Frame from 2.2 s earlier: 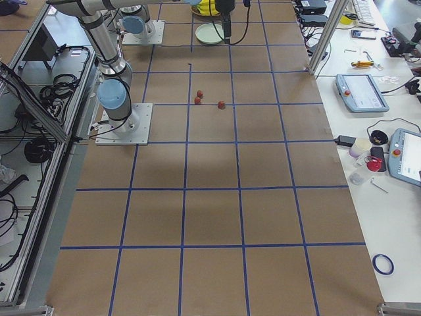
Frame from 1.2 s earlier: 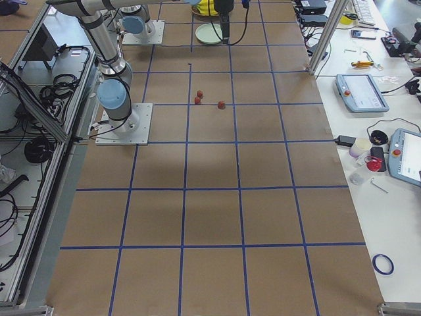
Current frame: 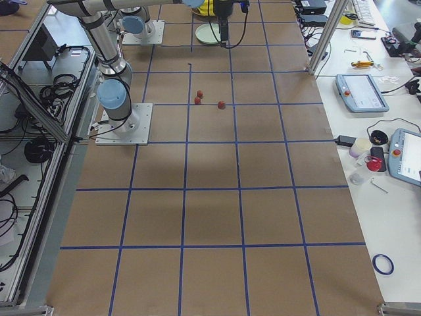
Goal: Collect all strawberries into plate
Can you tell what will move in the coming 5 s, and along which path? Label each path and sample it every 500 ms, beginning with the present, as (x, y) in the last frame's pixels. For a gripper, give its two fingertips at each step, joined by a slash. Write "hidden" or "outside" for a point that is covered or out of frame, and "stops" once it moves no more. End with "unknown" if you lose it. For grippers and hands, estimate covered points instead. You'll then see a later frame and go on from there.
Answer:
red strawberry: (221, 105) (221, 105) (221, 105) (221, 105) (224, 103) (227, 100) (230, 98) (225, 86) (219, 74) (216, 66) (216, 66)
robot's right gripper: (222, 35)/(224, 47) (224, 50)/(226, 63) (229, 77)/(230, 90) (223, 92)/(224, 104) (219, 98)/(220, 109) (221, 102)/(221, 108) (228, 98)/(228, 103) (225, 75)/(225, 79) (216, 65)/(216, 69) (215, 64)/(216, 70) (217, 63)/(218, 74)

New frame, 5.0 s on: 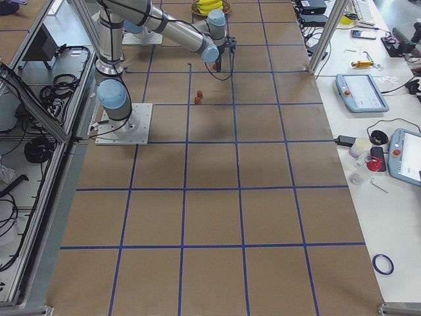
red strawberry: (200, 94) (200, 94) (200, 94) (200, 94) (200, 94) (202, 82) (206, 63) (208, 58) (208, 60) hidden hidden
robot's right gripper: (218, 62)/(218, 74) (211, 77)/(210, 87) (204, 82)/(203, 93) (200, 87)/(199, 97) (200, 91)/(199, 96) (211, 76)/(210, 80) (209, 56)/(209, 60) (208, 56)/(207, 61) (209, 52)/(209, 63) (208, 71)/(208, 81) (194, 88)/(196, 99)

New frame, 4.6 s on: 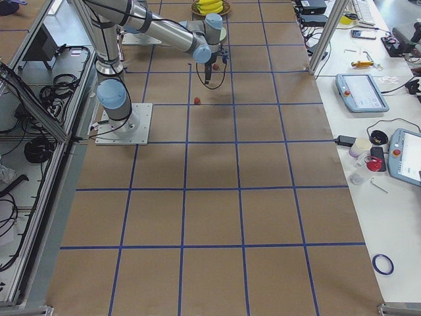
red strawberry: (197, 101) (197, 101) (198, 100) (200, 97) (203, 94) (210, 78) (219, 53) (219, 53) (217, 55) stops
robot's right gripper: (206, 74)/(206, 84) (194, 89)/(196, 100) (194, 94)/(197, 104) (195, 98)/(196, 104) (202, 92)/(203, 96) (216, 64)/(216, 69) (220, 49)/(220, 54) (216, 51)/(216, 56) (216, 48)/(215, 58) (221, 44)/(221, 56) (225, 44)/(225, 55)

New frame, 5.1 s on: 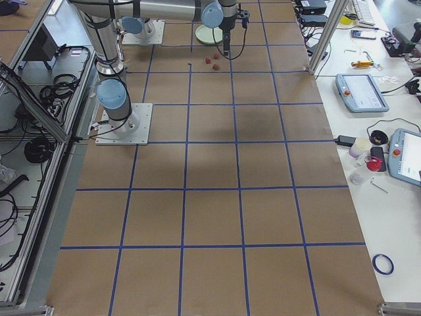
robot's left gripper: outside outside outside outside (218, 0)/(219, 9) (218, 23)/(219, 32) (220, 35)/(221, 43) (218, 48)/(220, 56) (216, 54)/(218, 61) stops
robot's right gripper: (226, 44)/(226, 56) (226, 44)/(225, 56) (225, 41)/(223, 53) (222, 36)/(220, 48) (227, 34)/(225, 47) (227, 36)/(227, 48) stops

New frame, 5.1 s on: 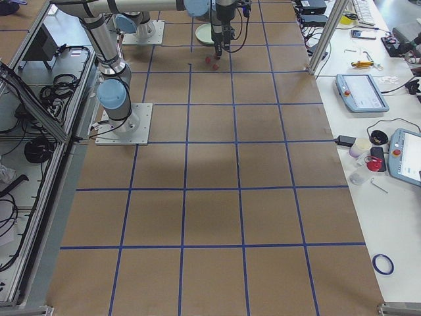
red strawberry: (208, 60) (208, 60) (208, 60) (208, 60) (208, 60) (208, 60) (208, 60) (209, 53) (211, 46) (211, 41) (211, 41)
red strawberry: (216, 57) (214, 48) (211, 39) (212, 36) (218, 37) (220, 38) (220, 38) (220, 38) (220, 38) (220, 38) hidden
robot's left gripper: (216, 56)/(217, 60) (217, 45)/(218, 49) (212, 34)/(211, 38) (209, 35)/(209, 39) (212, 32)/(212, 42) (209, 44)/(209, 53) (207, 54)/(207, 61) (207, 58)/(207, 63) (209, 55)/(209, 59) (213, 35)/(212, 39) (209, 31)/(208, 35)

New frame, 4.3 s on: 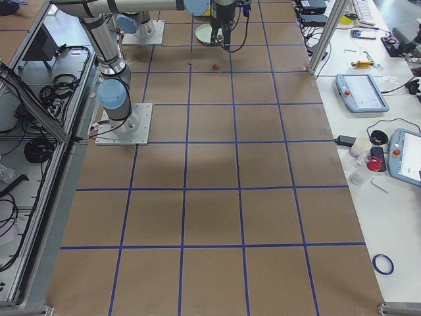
red strawberry: (216, 66) (216, 66) (216, 66) (216, 66) (216, 66) (216, 63) (217, 57) (215, 49) (210, 38) (207, 33) (205, 34)
robot's left gripper: (212, 44)/(211, 48) (210, 31)/(209, 34) (210, 33)/(209, 40) (218, 42)/(219, 51) (217, 59)/(219, 67) (215, 64)/(216, 71) (218, 62)/(218, 65) (217, 42)/(216, 46) (210, 29)/(209, 33) (214, 23)/(212, 30) (222, 11)/(222, 20)

